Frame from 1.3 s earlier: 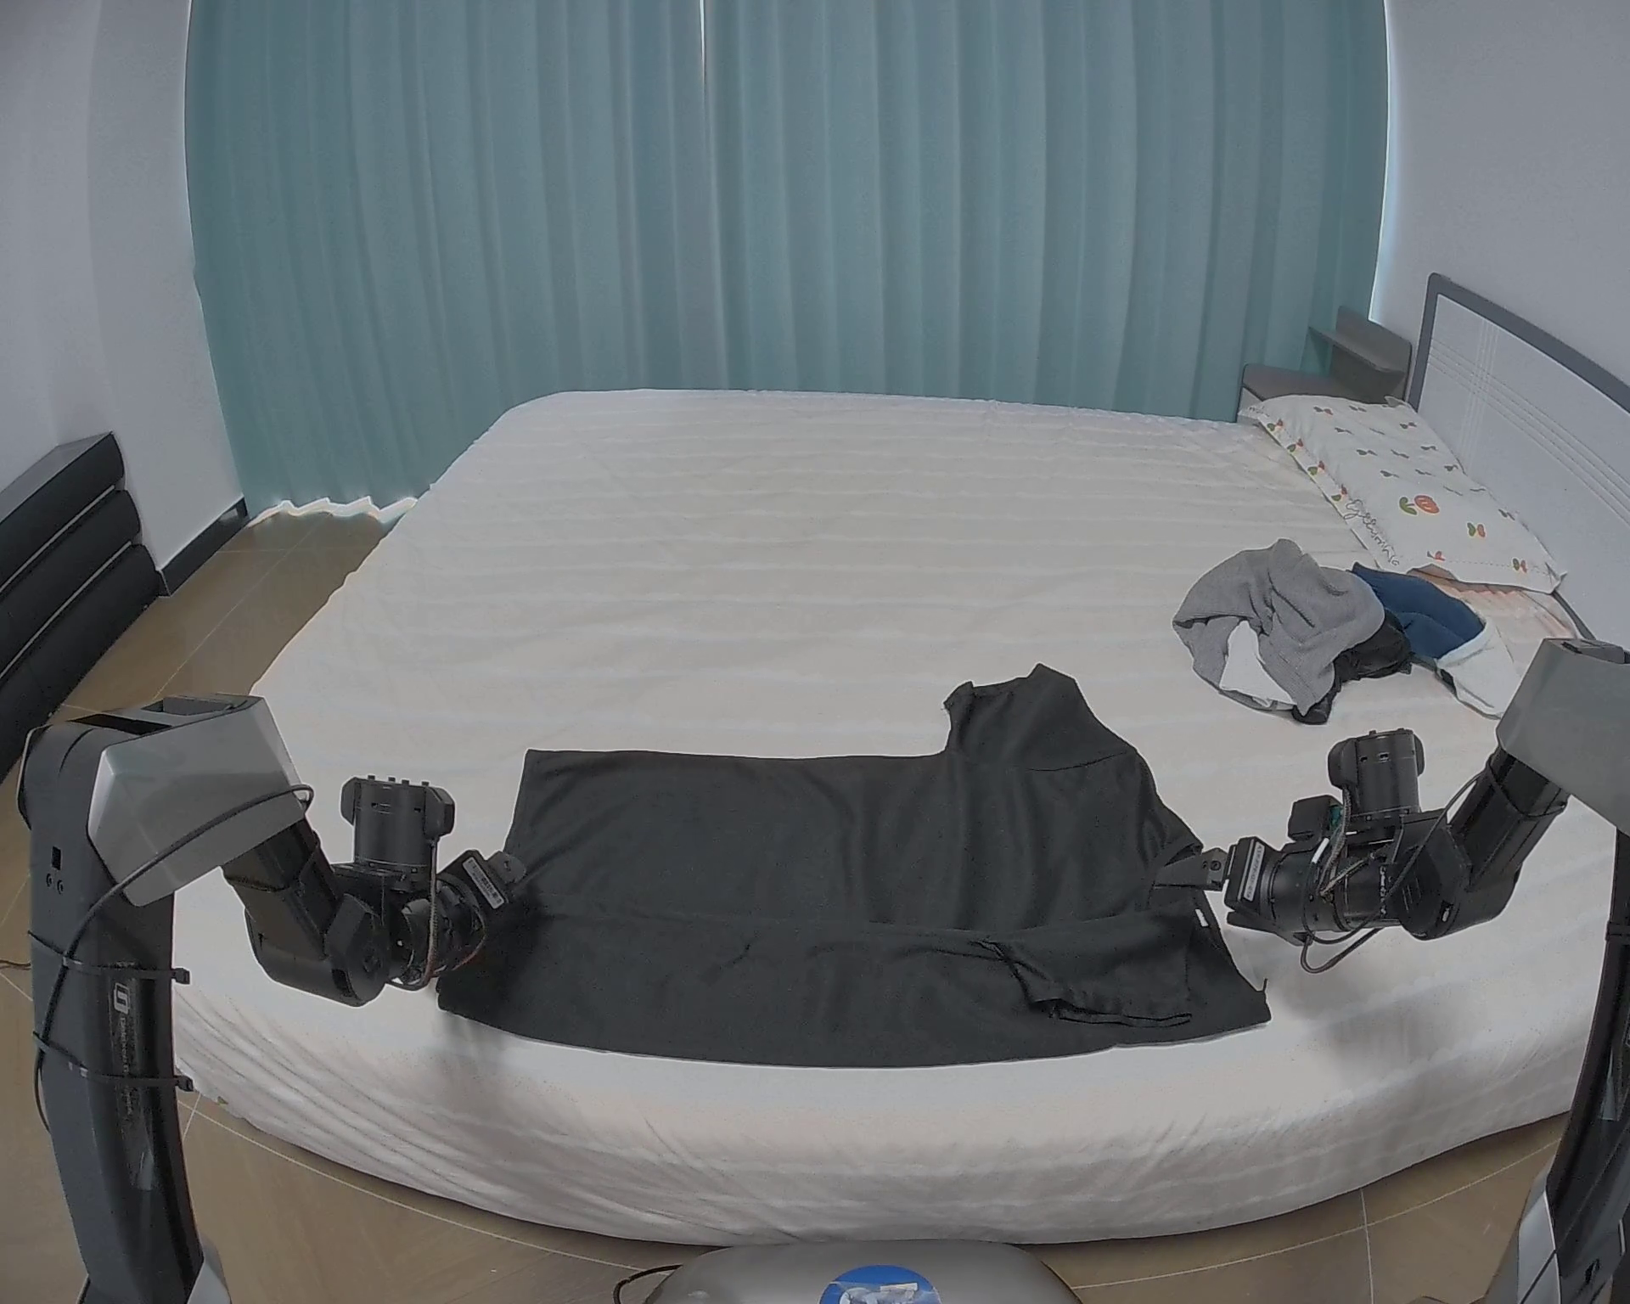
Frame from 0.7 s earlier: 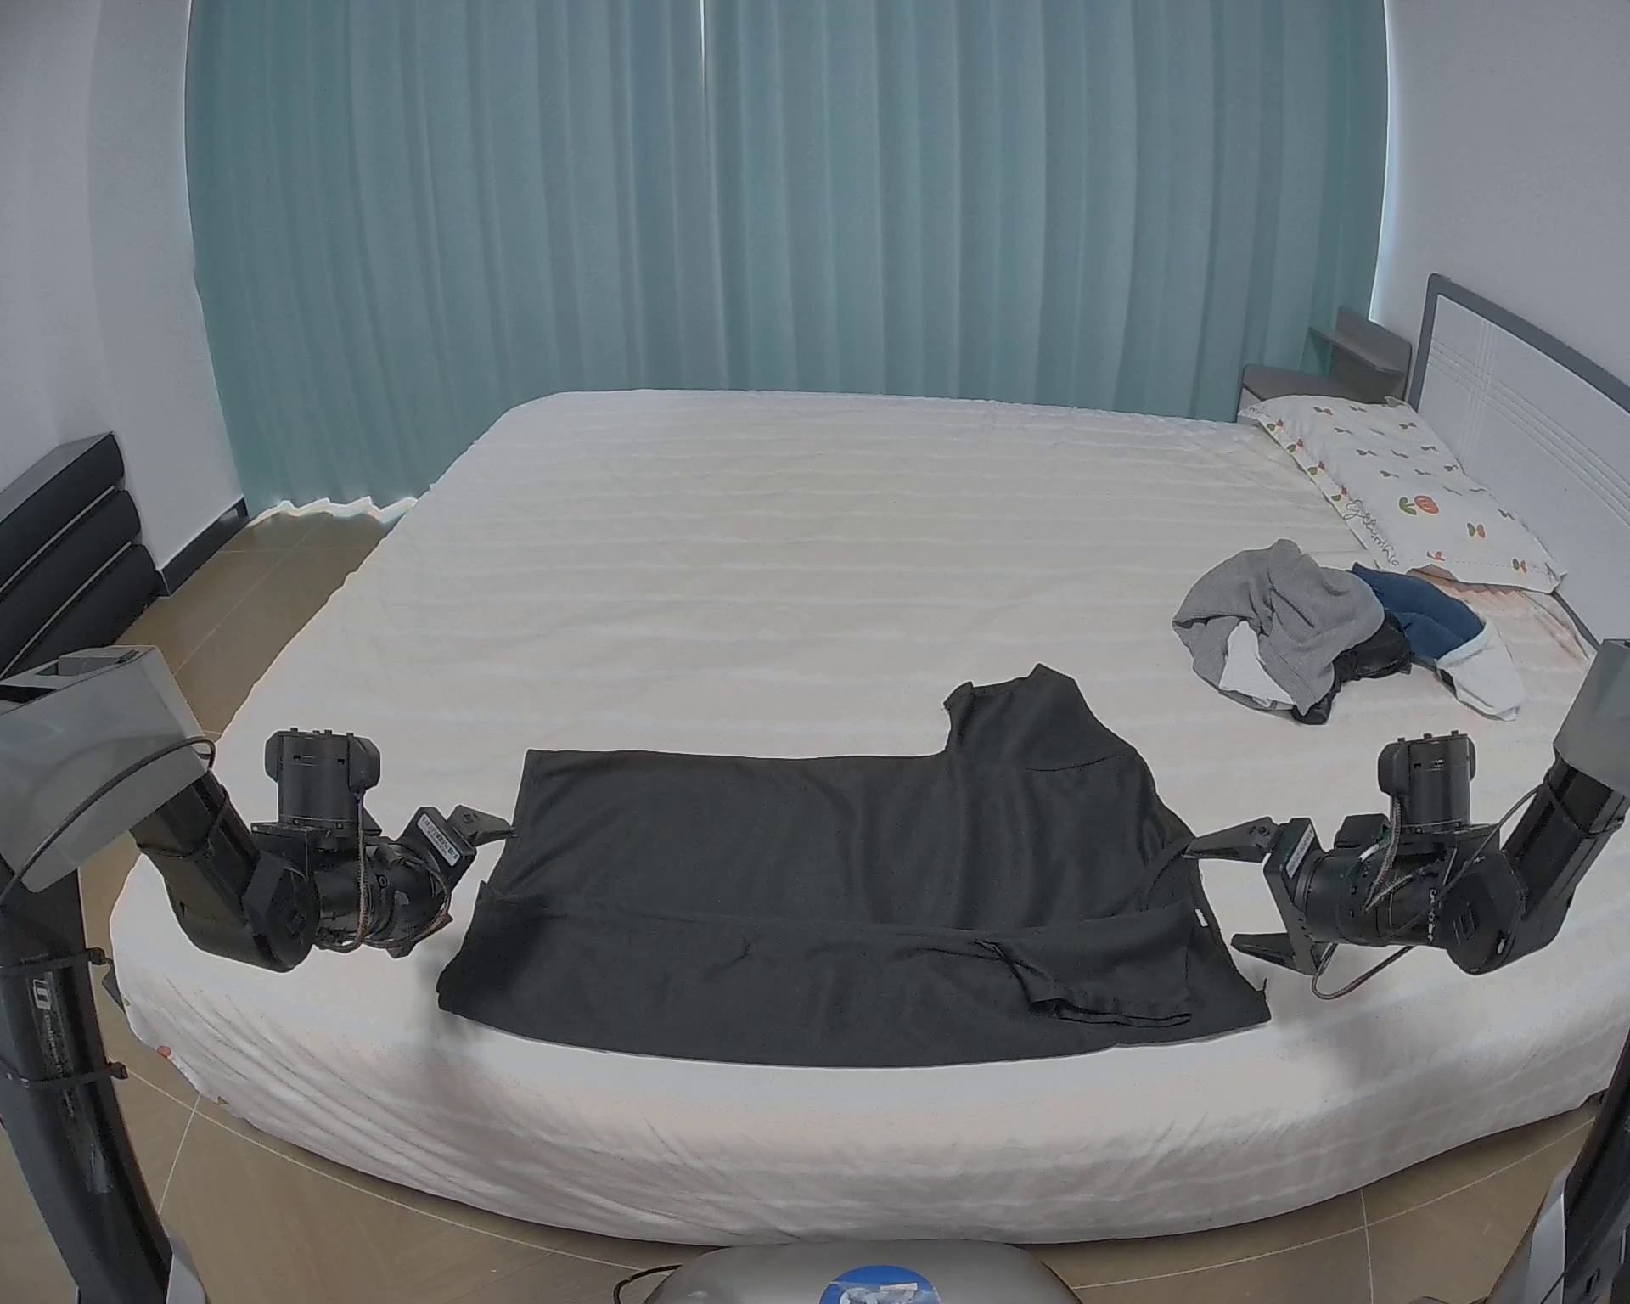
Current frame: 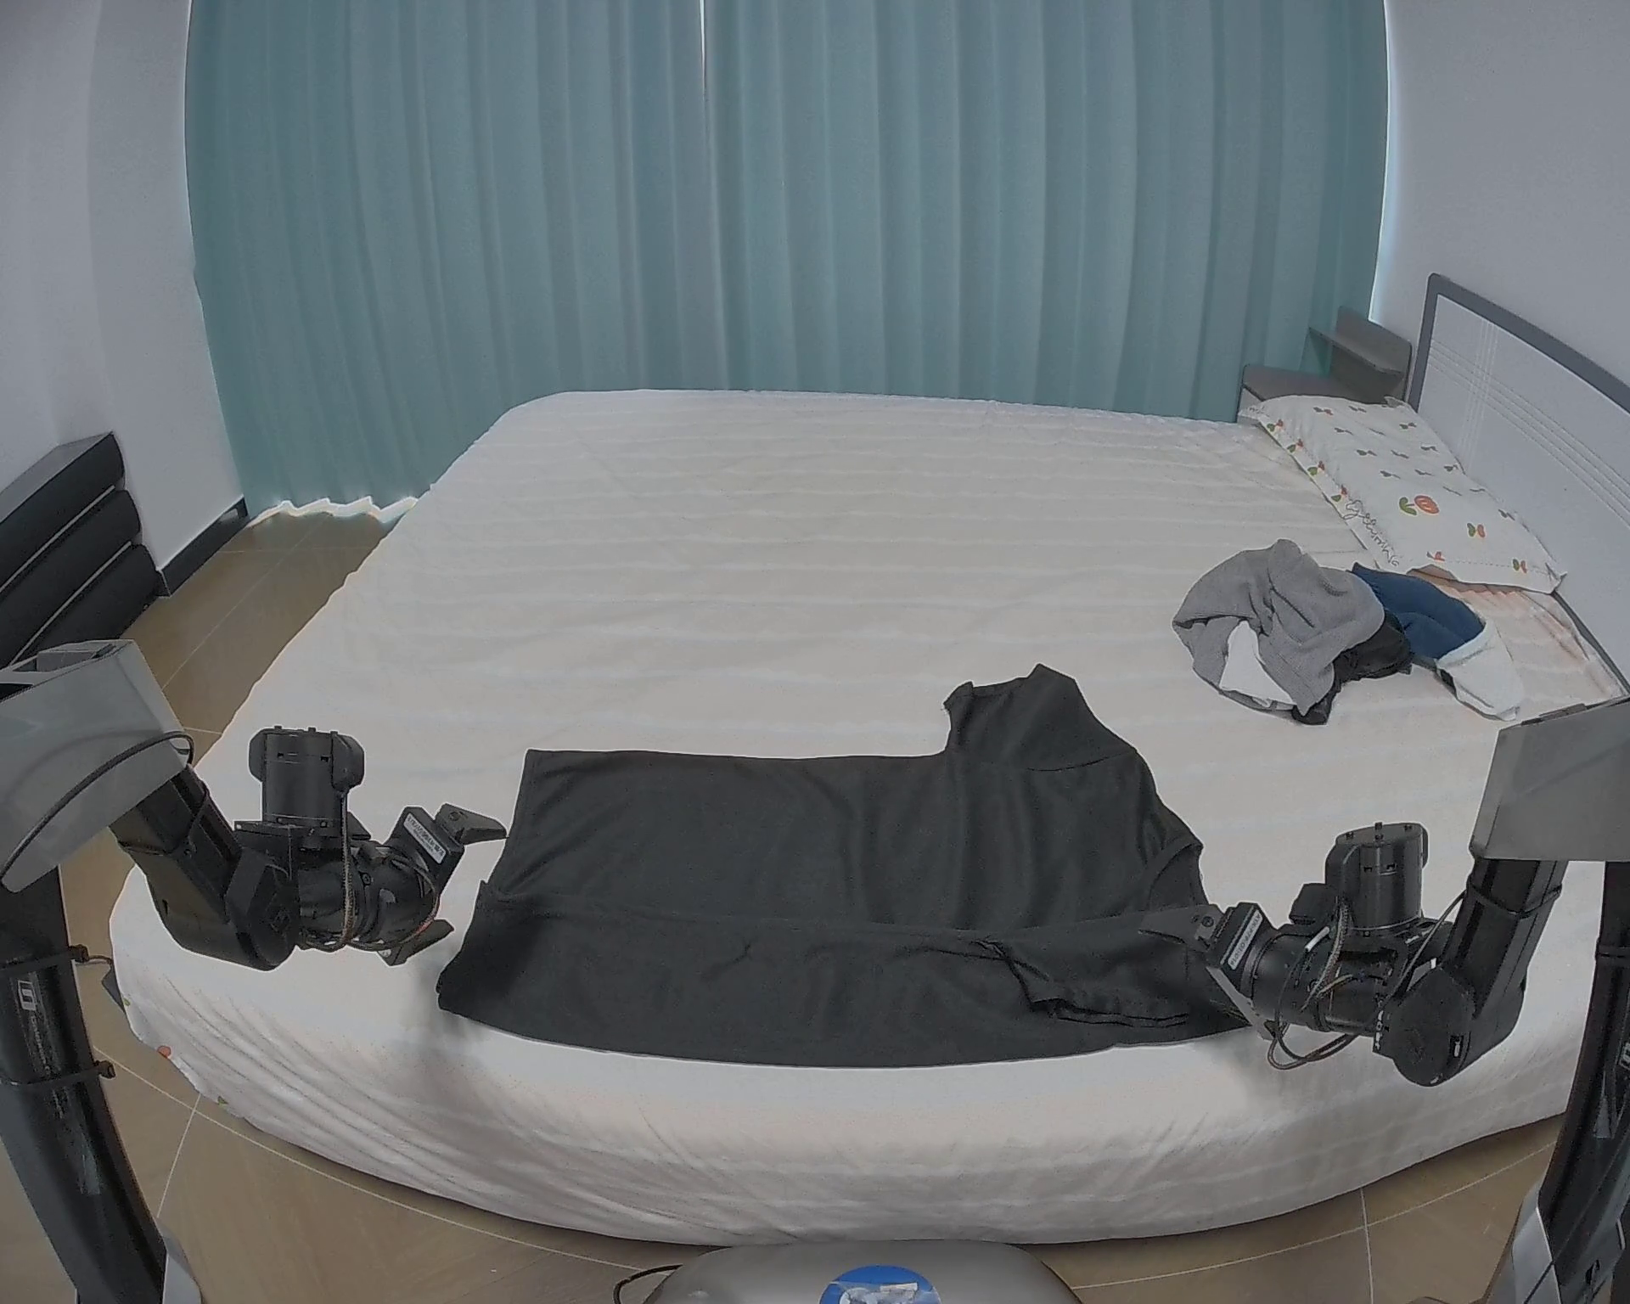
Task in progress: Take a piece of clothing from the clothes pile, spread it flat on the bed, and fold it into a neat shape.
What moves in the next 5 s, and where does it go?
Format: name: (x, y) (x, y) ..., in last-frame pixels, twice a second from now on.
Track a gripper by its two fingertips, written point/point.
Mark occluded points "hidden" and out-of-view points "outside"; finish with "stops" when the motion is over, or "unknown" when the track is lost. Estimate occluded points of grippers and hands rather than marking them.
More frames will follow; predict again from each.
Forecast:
black T-shirt: (871, 896) (871, 896) (871, 896) (871, 896) (884, 898) (897, 899) (892, 901) (861, 905) (846, 925) (844, 957) (843, 963)
robot's left gripper: (449, 926)/(501, 835) (452, 929)/(504, 839) (452, 929)/(504, 839) (452, 929)/(504, 839) (457, 932)/(511, 844) (455, 931)/(508, 842) (460, 936)/(515, 847) (463, 935)/(519, 847) (450, 921)/(505, 832) (432, 844)/(485, 755) (450, 800)/(516, 736)
robot's right gripper: (1152, 918)/(1210, 984) (1138, 939)/(1200, 998) (1176, 993)/(1180, 996) (1179, 987)/(1192, 997) (1182, 901)/(1232, 969) (1195, 889)/(1240, 961) stops

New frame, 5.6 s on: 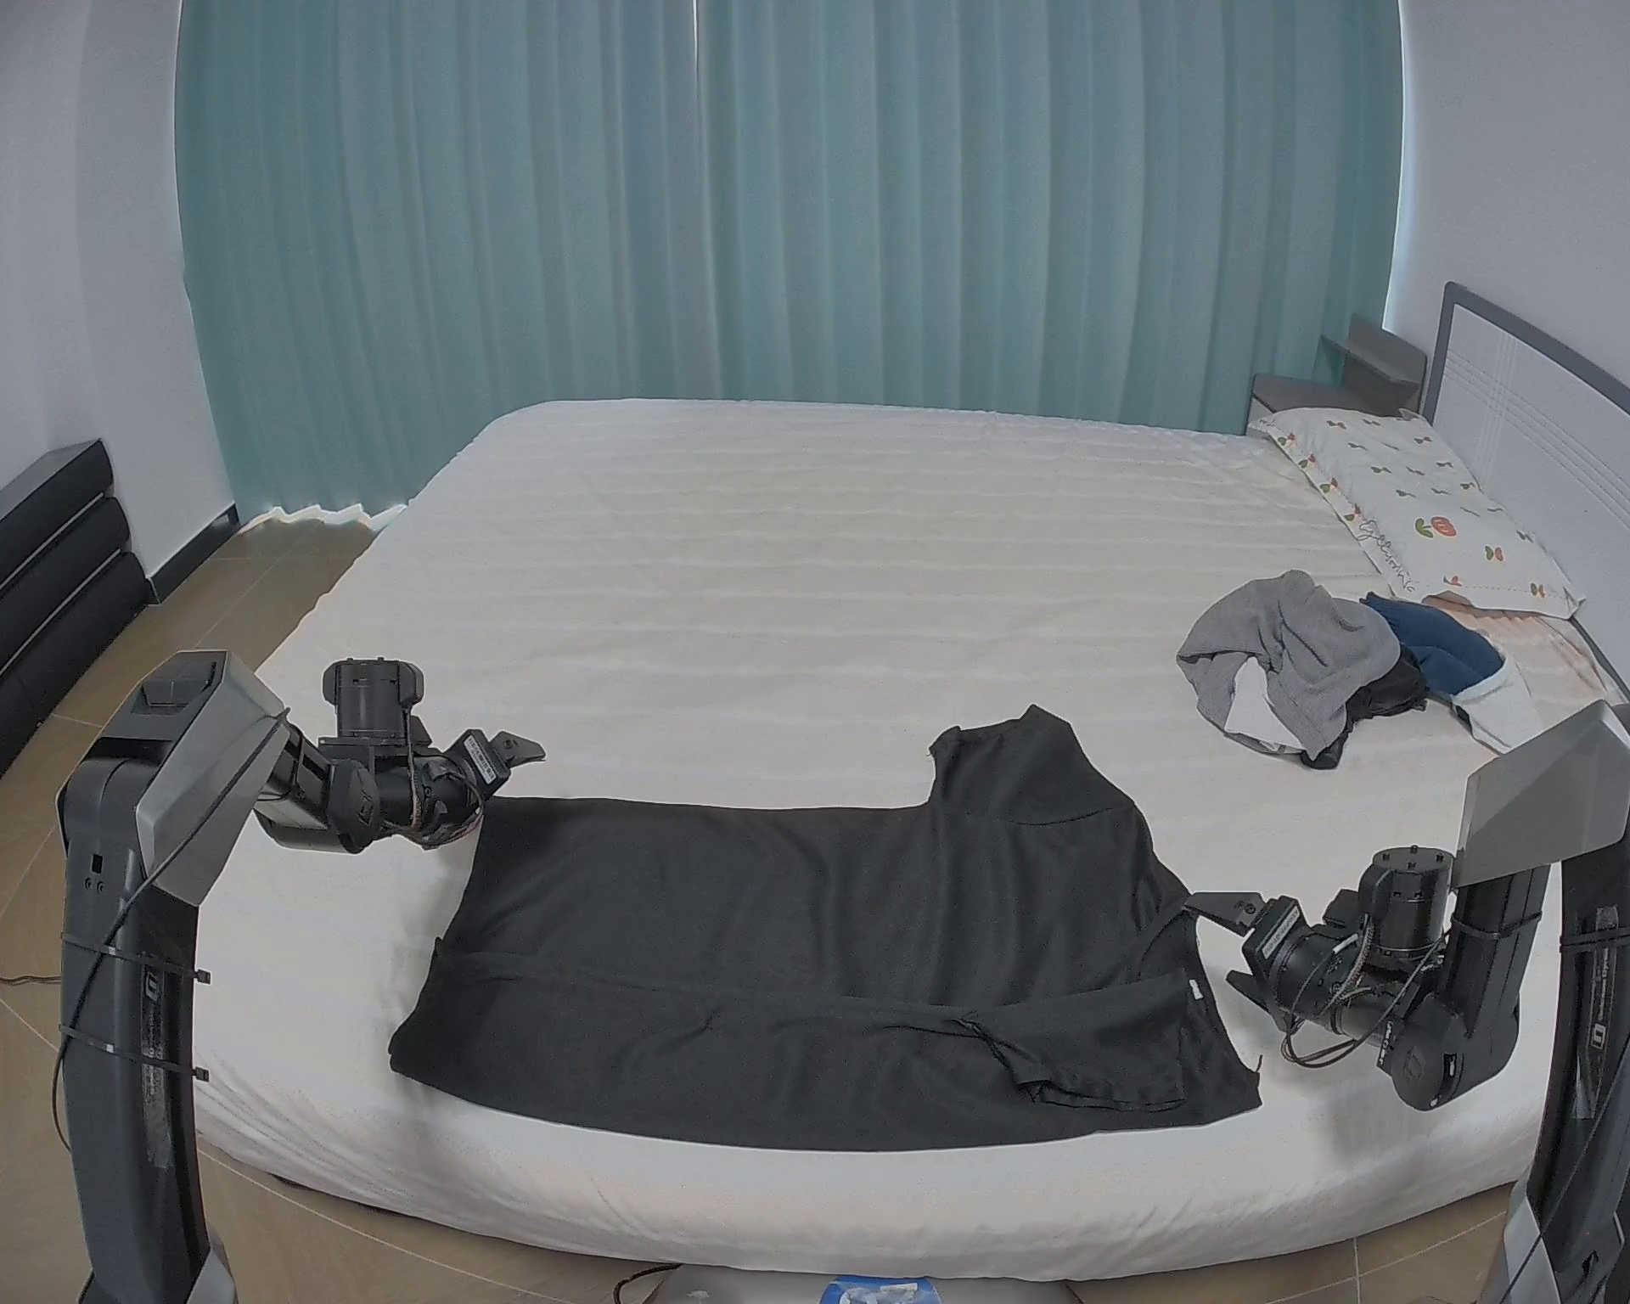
robot's left gripper: (477, 813)/(541, 754) (501, 805)/(530, 778) (505, 798)/(509, 795) (504, 810)/(507, 807) (501, 819)/(505, 815) (501, 822)/(504, 818) (500, 821)/(504, 817) (500, 820)/(503, 816) (491, 799)/(494, 795) (469, 776)/(472, 772) (455, 776)/(458, 772)
robot's right gripper: (1195, 893)/(1233, 966) (1194, 896)/(1232, 969) (1185, 852)/(1225, 924) (1133, 763)/(1194, 819) (1084, 708)/(1155, 752) (1062, 729)/(1131, 773) (1058, 741)/(1125, 783) (1100, 761)/(1103, 764) (1113, 729)/(1117, 731) (1115, 726)/(1120, 729) (1126, 741)/(1130, 744)

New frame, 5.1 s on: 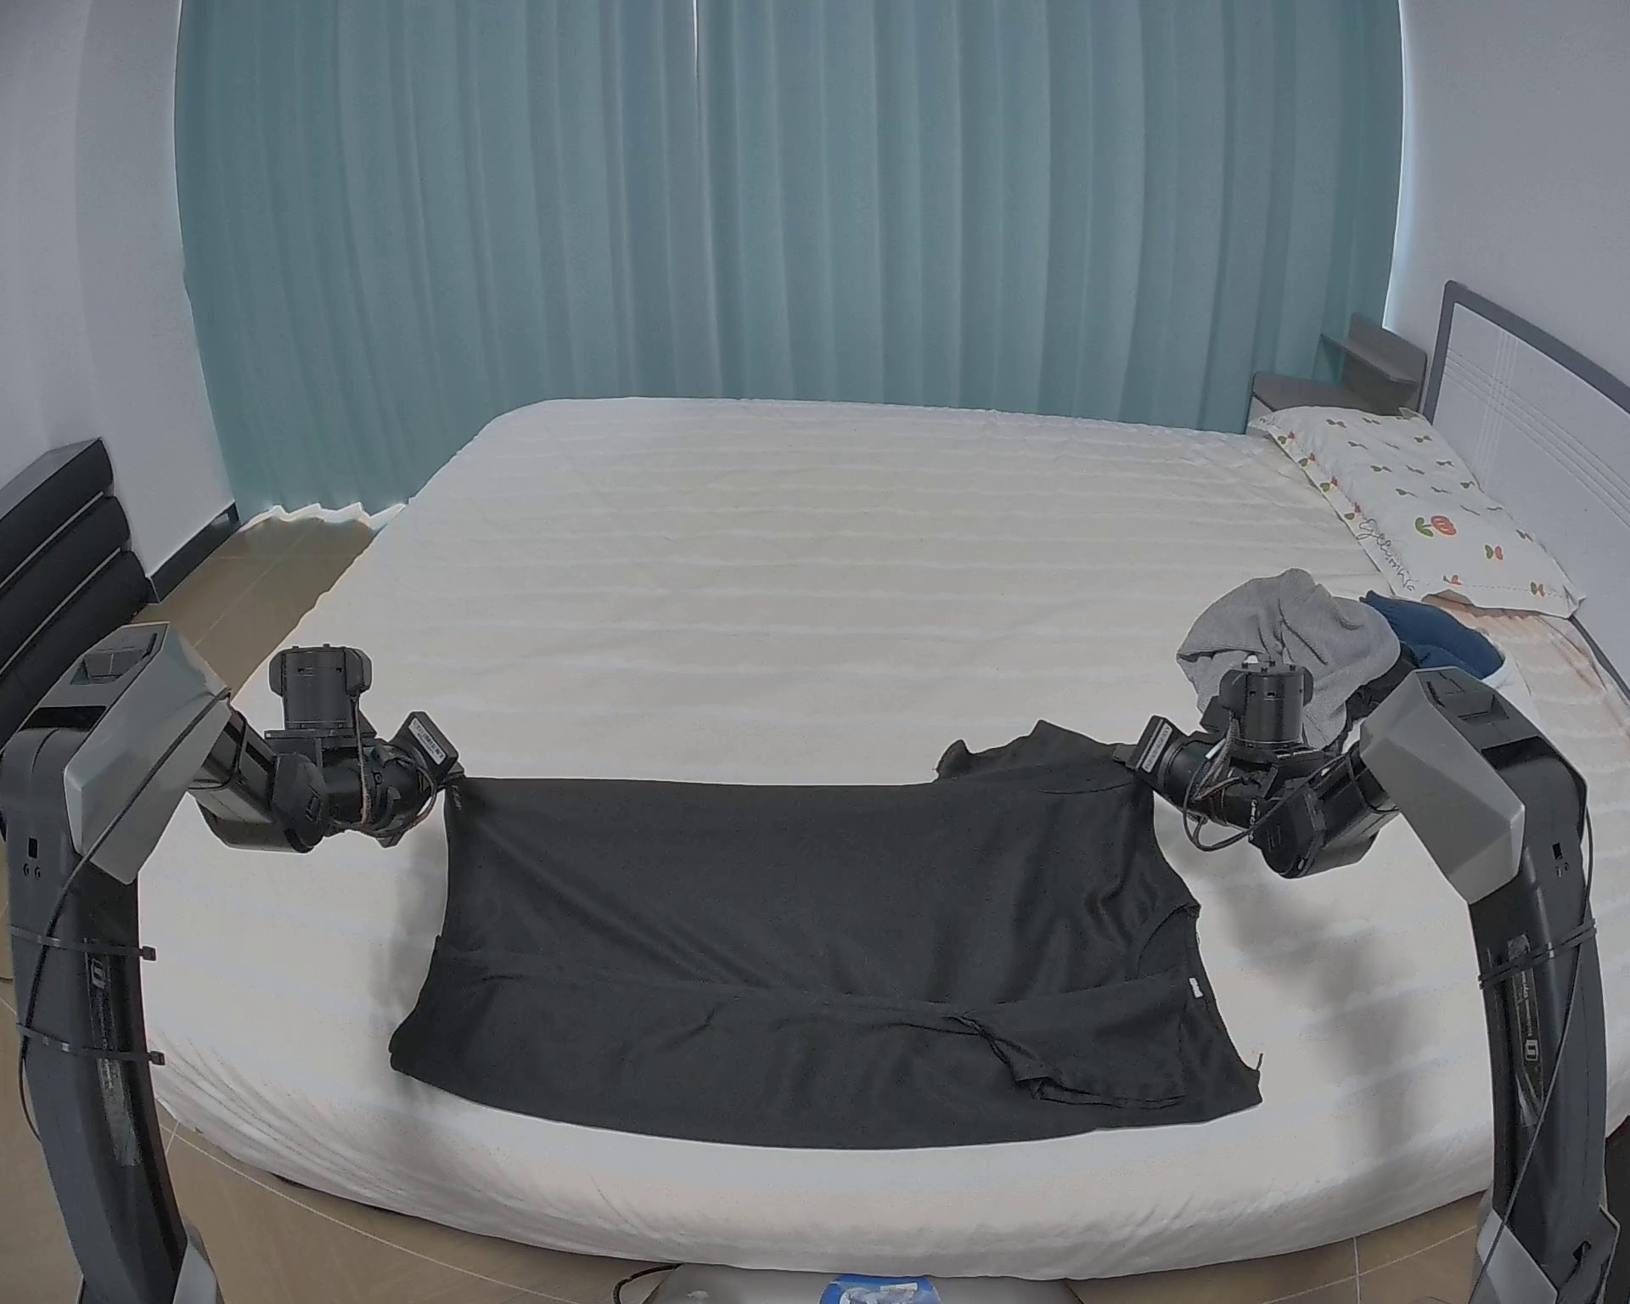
black T-shirt: (830, 953) (828, 953) (830, 971) (832, 992) (833, 1004) stops
robot's left gripper: (455, 776)/(458, 772) (450, 771)/(453, 767) (433, 807)/(436, 803) (425, 907)/(429, 905) (422, 946)/(427, 944) (416, 958)/(421, 957) (391, 977)/(443, 968) (363, 968)/(446, 934) (384, 916)/(435, 831) (385, 919)/(436, 835) (385, 937)/(442, 857)
robot's right gripper: (1125, 744)/(1129, 747) (1138, 737)/(1141, 740) (1156, 782)/(1159, 786) (1181, 869)/(1184, 871) (1178, 917)/(1182, 919) (1181, 945)/(1185, 946) (1169, 952)/(1184, 952) (1152, 890)/(1218, 911) (1108, 878)/(1177, 902) (1120, 910)/(1128, 913) (1150, 917)/(1153, 919)

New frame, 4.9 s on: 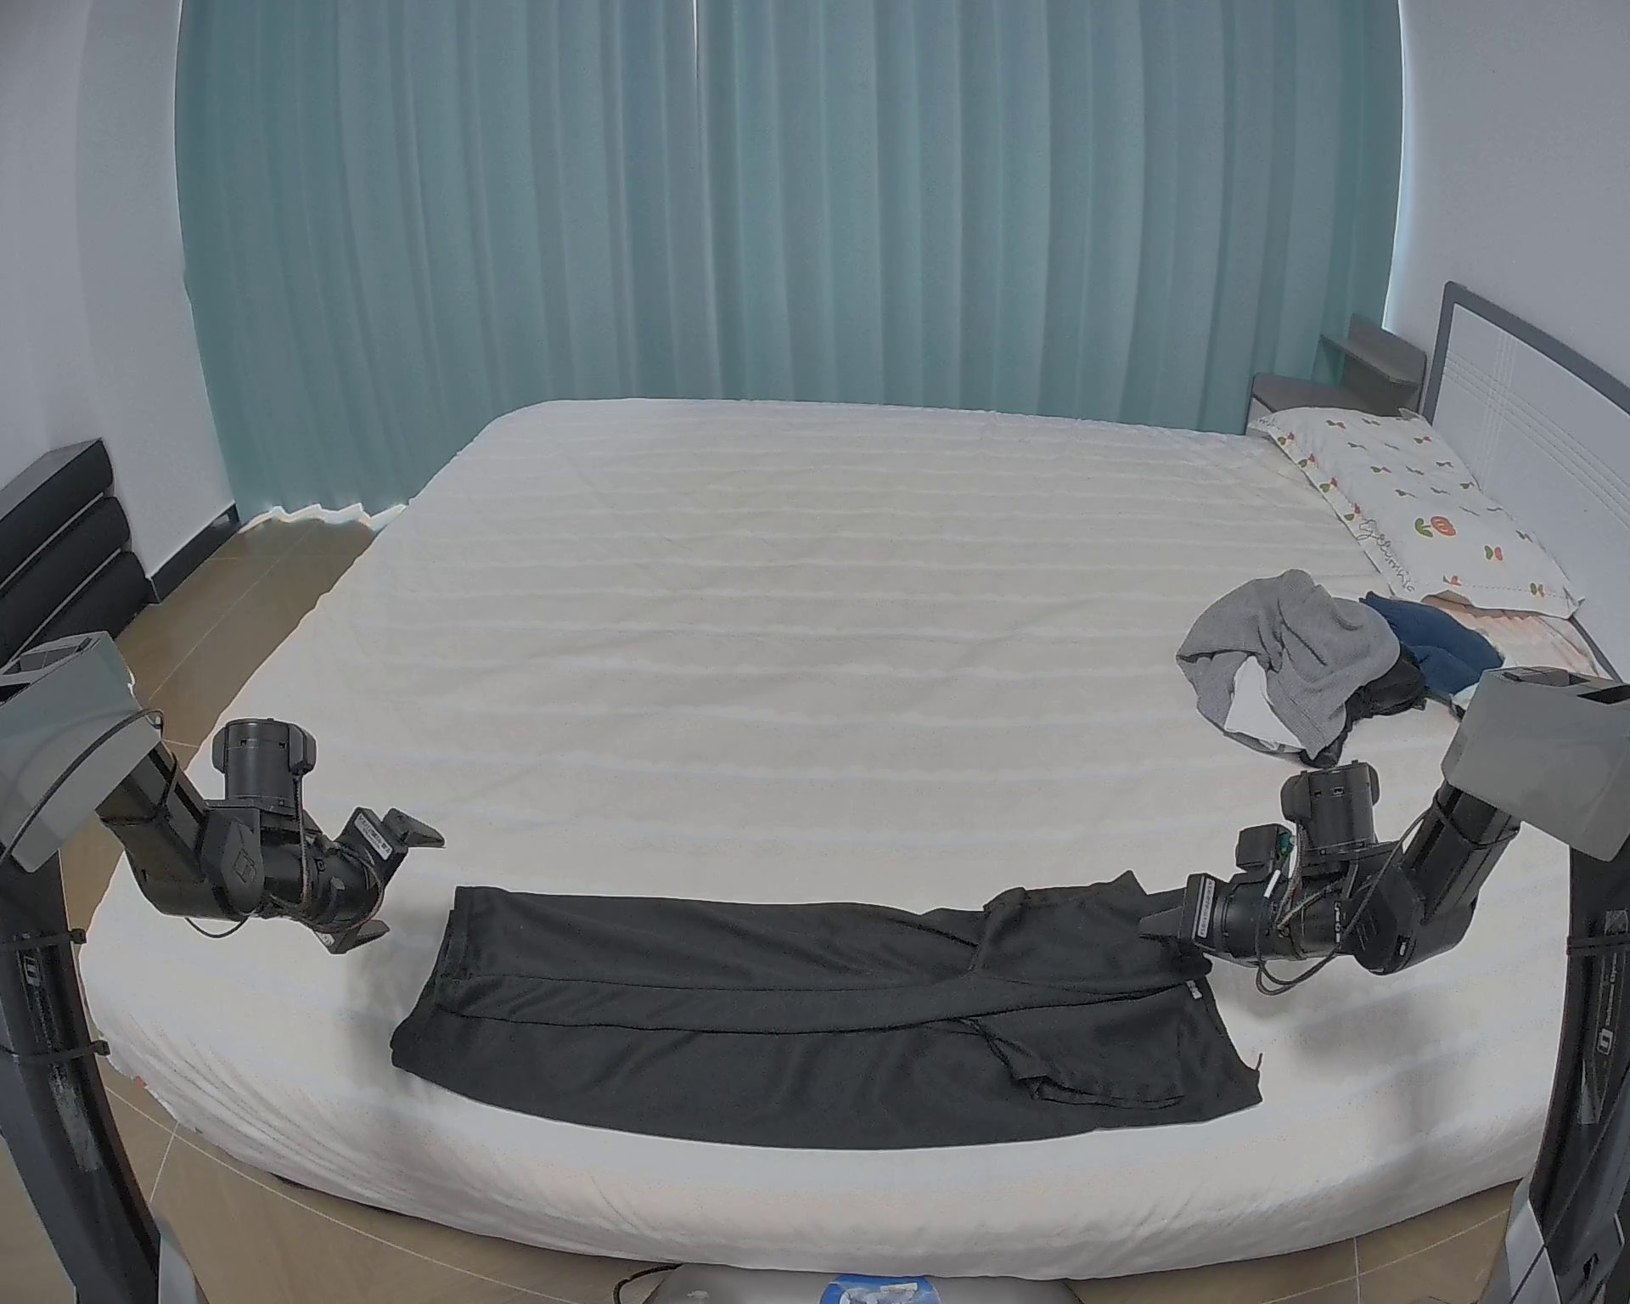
robot's left gripper: (386, 929)/(440, 848) (382, 958)/(444, 880) (418, 995)/(493, 923) (434, 990)/(509, 921) (462, 966)/(466, 962) (434, 912)/(438, 907) (429, 874)/(433, 869) (431, 876)/(435, 871) (431, 875)/(435, 870) (431, 875)/(435, 870) (432, 856)/(436, 851)
robot's right gripper: (1146, 916)/(1150, 917) (1159, 932)/(1166, 935) (1144, 903)/(1213, 945) (1160, 897)/(1233, 952) (1160, 908)/(1236, 967) (1120, 928)/(1199, 995) (1105, 908)/(1181, 983) (1078, 910)/(1156, 990) (1083, 908)/(1154, 977) (1133, 952)/(1137, 956) (1130, 910)/(1134, 915)

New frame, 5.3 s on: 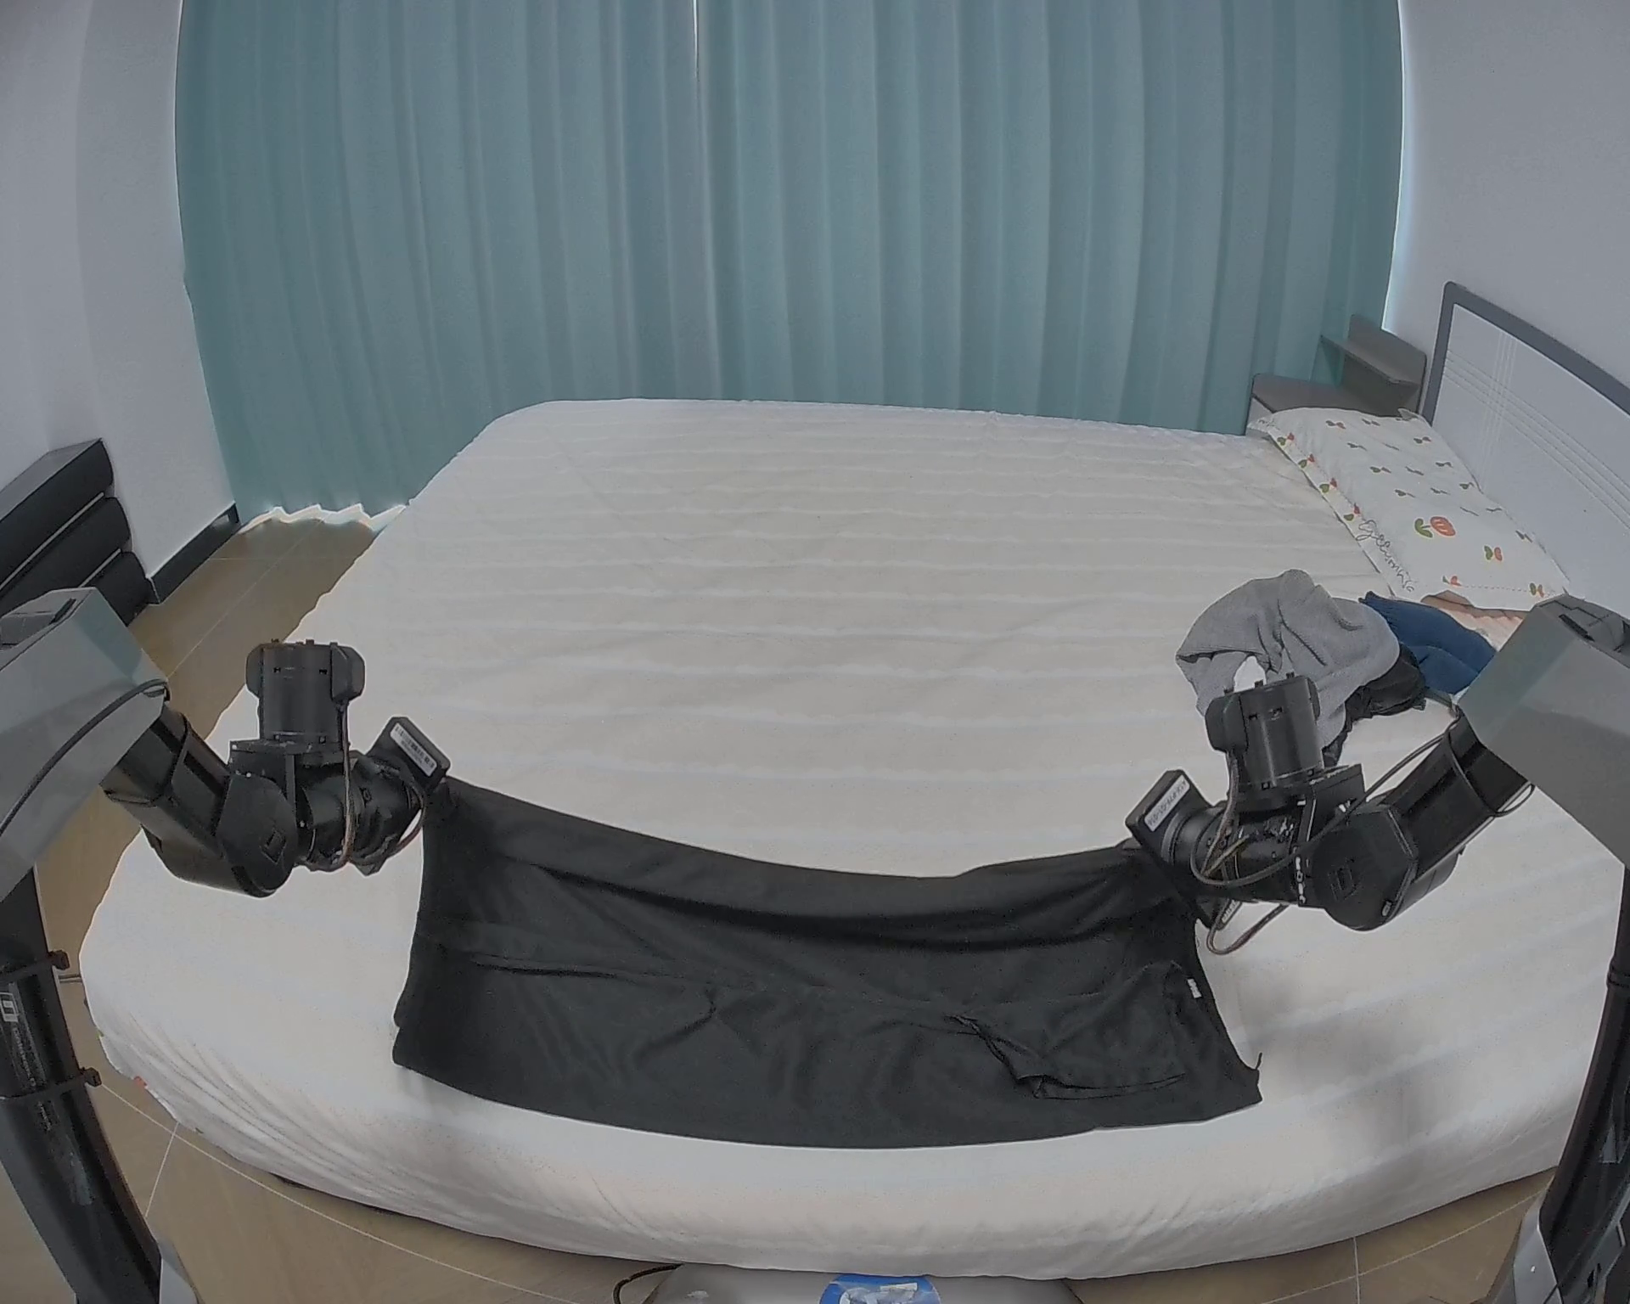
robot's left gripper: (431, 774)/(434, 769) (425, 818)/(429, 813) (424, 917)/(429, 914) (402, 956)/(456, 925) (386, 920)/(461, 855) (448, 905)/(520, 839) (477, 877)/(484, 871) (468, 818)/(472, 814) (457, 840)/(489, 806) (431, 911)/(496, 839) (455, 907)/(494, 868)
robot's right gripper: (1134, 815)/(1137, 820) (1141, 838)/(1144, 842) (1144, 934)/(1149, 937) (1137, 955)/(1148, 963) (1119, 871)/(1189, 944) (1161, 834)/(1201, 924) (1161, 849)/(1200, 937) stops

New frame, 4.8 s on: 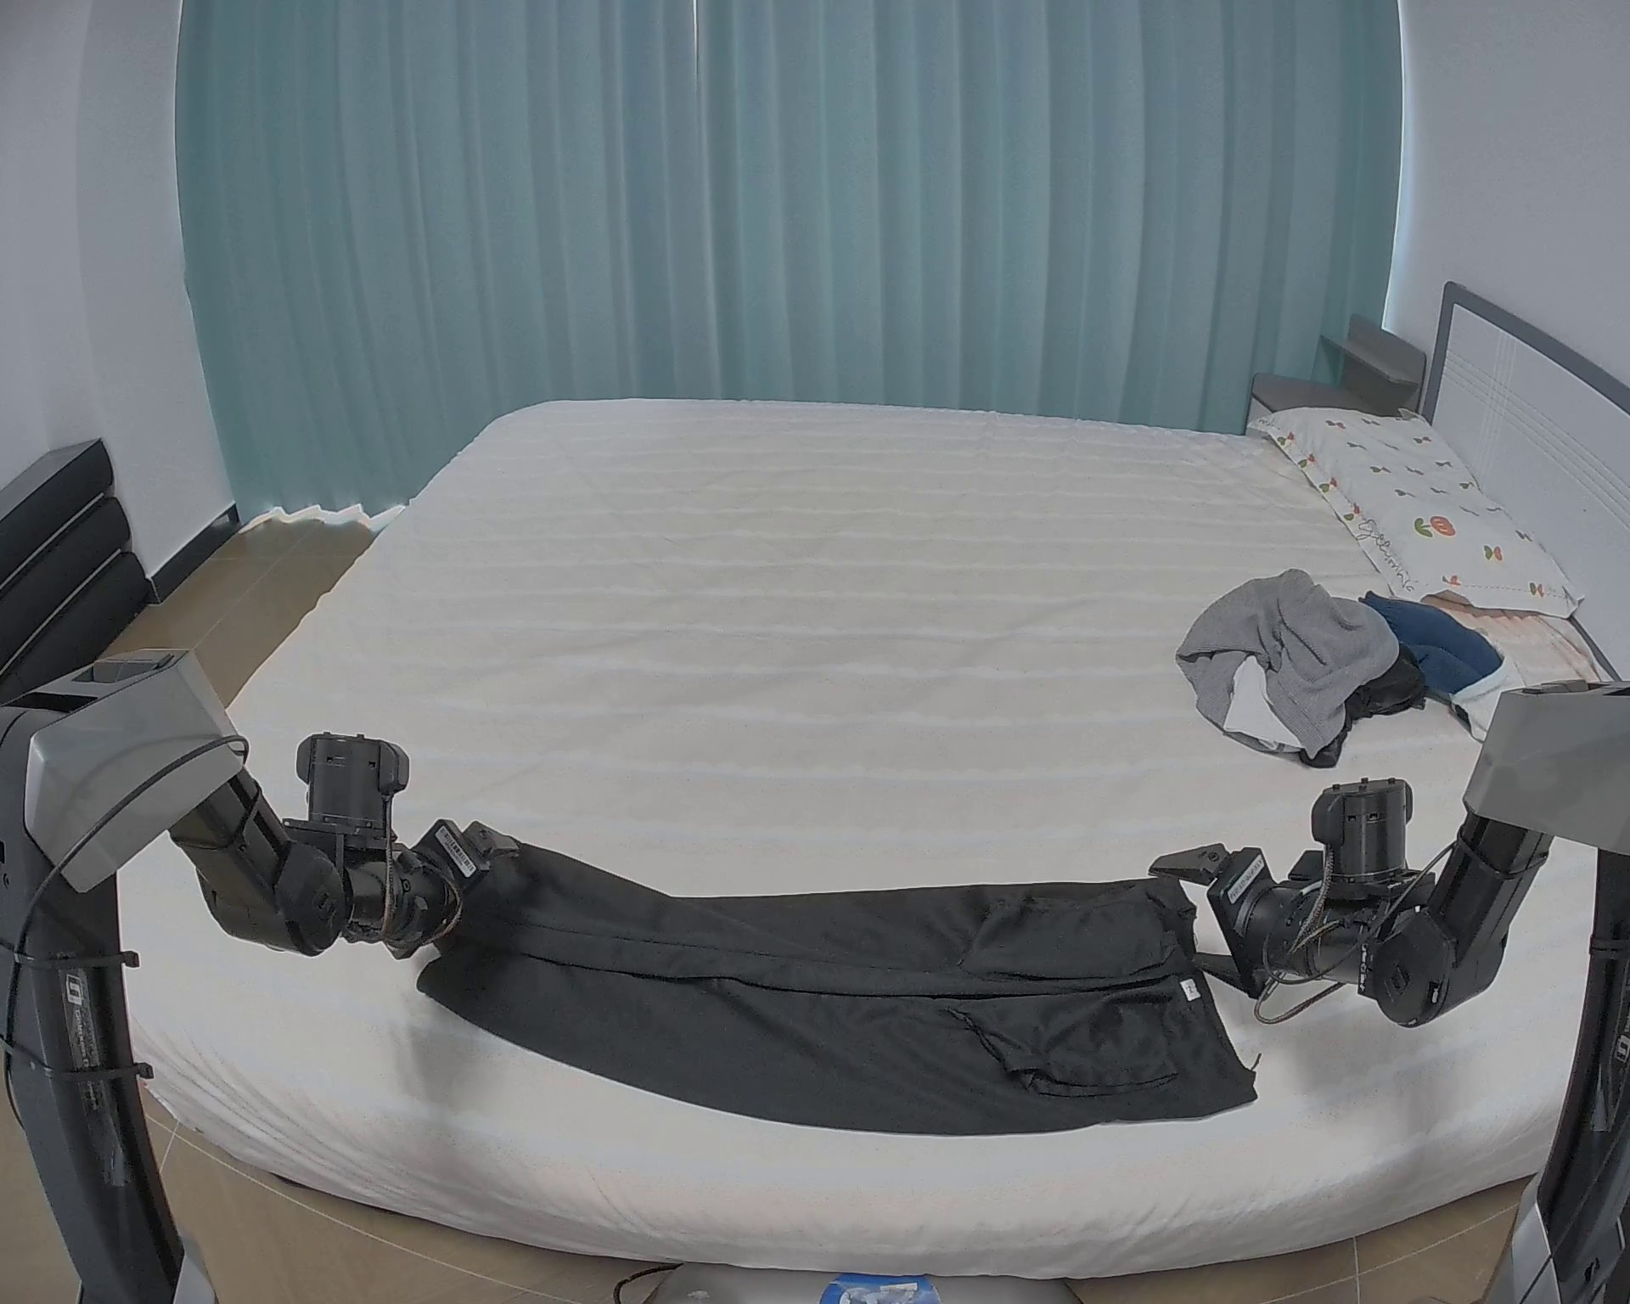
black T-shirt: (833, 993) (833, 993) (833, 993) (823, 983) (823, 983) (823, 983) (822, 981) (817, 967) (818, 963) (827, 983) (830, 990)
robot's left gripper: (441, 923)/(509, 852) (467, 897)/(471, 894) (454, 840)/(458, 836) (452, 787)/(456, 783) (455, 787)/(458, 782) (455, 778)/(458, 773) (458, 774)/(461, 770) (457, 738)/(460, 733) (453, 757)/(456, 753) (440, 835)/(444, 832) (434, 898)/(439, 896)
robot's right gripper: (1159, 857)/(1199, 946) (1159, 858)/(1199, 947) (1158, 837)/(1197, 927) (1124, 838)/(1170, 930) (1097, 865)/(1150, 956) (1099, 878)/(1154, 965) (1130, 904)/(1141, 921) (1152, 834)/(1154, 839) (1169, 856)/(1171, 861) (1170, 918)/(1173, 922) (1162, 962)/(1166, 966)

